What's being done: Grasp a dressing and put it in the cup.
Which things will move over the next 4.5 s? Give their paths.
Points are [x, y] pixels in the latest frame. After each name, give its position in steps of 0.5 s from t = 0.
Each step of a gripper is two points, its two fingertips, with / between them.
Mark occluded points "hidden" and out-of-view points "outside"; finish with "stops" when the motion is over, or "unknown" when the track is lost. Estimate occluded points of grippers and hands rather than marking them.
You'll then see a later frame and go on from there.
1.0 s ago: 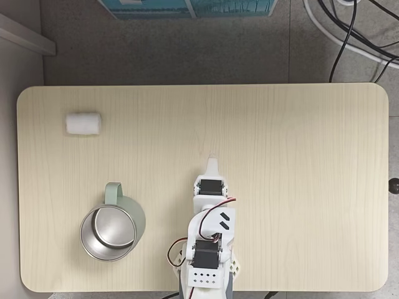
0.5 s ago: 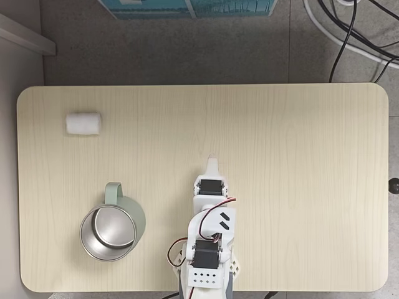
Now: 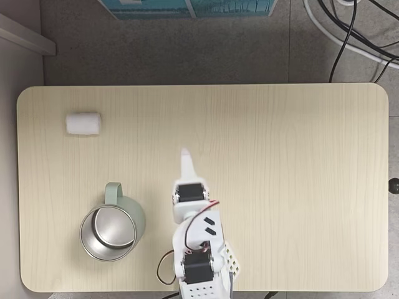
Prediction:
white gauze dressing roll: [84, 123] [84, 123] [84, 123] [84, 125] [82, 129] hidden [77, 186] [102, 221] [114, 229] [112, 232]
white robot gripper: [185, 150]/[185, 147] [119, 118]/[123, 135] [84, 110]/[92, 134] [76, 118]/[87, 136] [72, 127]/[82, 137] [63, 141]/[76, 147] [69, 182]/[84, 186] [94, 218]/[109, 222] [95, 229]/[122, 233] [79, 235]/[122, 240]

